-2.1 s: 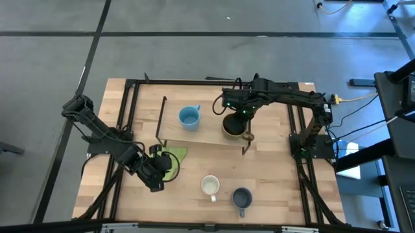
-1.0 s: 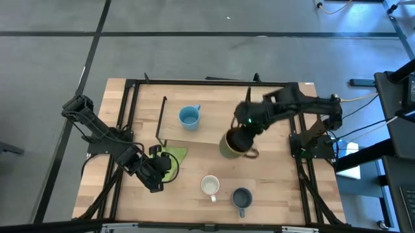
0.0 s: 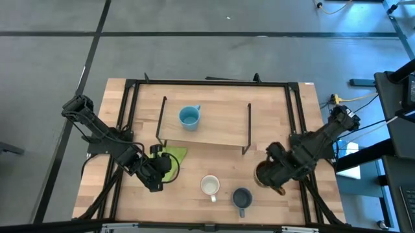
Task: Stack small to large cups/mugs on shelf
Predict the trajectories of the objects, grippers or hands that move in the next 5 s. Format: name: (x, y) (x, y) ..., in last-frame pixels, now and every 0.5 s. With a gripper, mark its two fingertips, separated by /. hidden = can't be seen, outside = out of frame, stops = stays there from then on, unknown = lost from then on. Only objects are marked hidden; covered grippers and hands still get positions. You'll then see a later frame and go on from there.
robot's right gripper: (275, 170)/(277, 170) (271, 175)/(273, 174) (270, 174)/(272, 174) (267, 175)/(269, 174) (271, 171)/(276, 171) (262, 165)/(267, 163) (227, 177)/(232, 174) (217, 184)/(222, 181) (218, 184)/(222, 182) (216, 184)/(220, 182) (217, 184)/(218, 183)

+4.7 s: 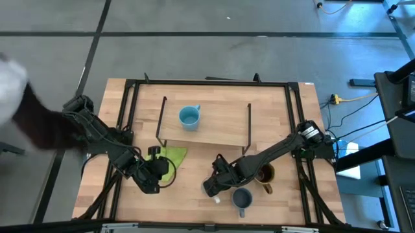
white mug: (210, 188) (211, 186) (211, 177) (214, 157) (215, 137) (215, 129) (214, 127) (213, 125) stops
robot's left gripper: (167, 170)/(167, 173) (168, 169)/(168, 172) (168, 169)/(168, 171) (168, 168)/(168, 171) (169, 168)/(170, 171) (169, 166)/(169, 168) stops
robot's right gripper: (216, 184)/(219, 183) (216, 182)/(218, 182) (218, 174)/(219, 174) (219, 155)/(220, 154) (222, 131)/(223, 131) (220, 121)/(222, 120) (221, 115)/(222, 114) (220, 118)/(221, 117) (217, 118)/(220, 117) (224, 114)/(226, 112) (243, 161)/(244, 159)

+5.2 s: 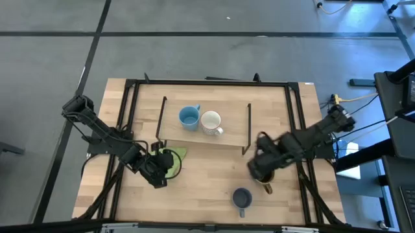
robot's right gripper: (265, 166)/(266, 165) (277, 168)/(281, 167) (272, 168)/(278, 167) (269, 168)/(274, 167) (267, 169)/(272, 168) (268, 169)/(270, 169) (269, 169)/(271, 169) (271, 168)/(273, 167) (272, 169)/(274, 168) (271, 170)/(273, 170) (271, 168)/(275, 167)

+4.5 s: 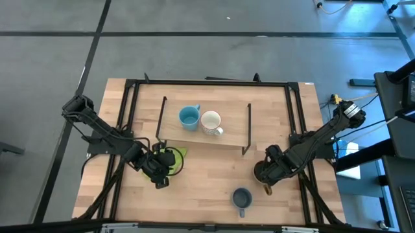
robot's right gripper: (271, 170)/(273, 170) (271, 168)/(275, 167) (271, 167)/(275, 165) (255, 157)/(258, 156) (236, 128)/(236, 128) (225, 125)/(225, 125) (218, 130)/(218, 130) (220, 136)/(220, 136) (213, 142)/(213, 142) (207, 148)/(207, 148) (198, 130)/(198, 130)

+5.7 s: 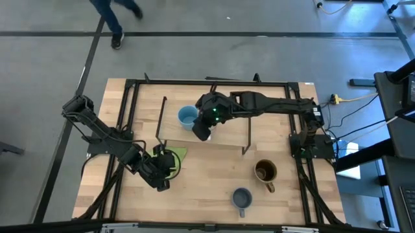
robot's right gripper: (194, 122)/(194, 122) (194, 120)/(194, 120) (200, 117)/(200, 117) (204, 109)/(204, 109) (218, 114)/(221, 111) (215, 118)/(219, 114) (214, 121)/(218, 117) (217, 121)/(220, 118) (218, 105)/(222, 102) (251, 131)/(255, 129) (274, 161)/(278, 159)

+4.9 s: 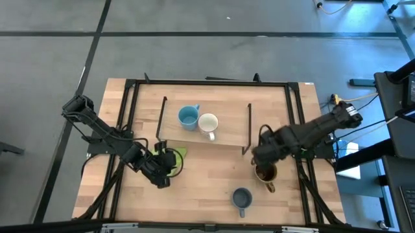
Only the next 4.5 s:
large brown mug: (265, 172) (265, 172) (266, 172) (265, 173) (264, 174) (262, 174) (247, 165) (236, 145) (234, 132) (235, 127)
robot's right gripper: (272, 157)/(276, 155) (272, 169)/(277, 166) (272, 169)/(278, 167) (273, 169)/(275, 168) (273, 170)/(274, 169) (270, 172)/(272, 171) (257, 160)/(258, 160) (244, 138)/(245, 137) (242, 124)/(244, 123) (244, 123)/(245, 122)

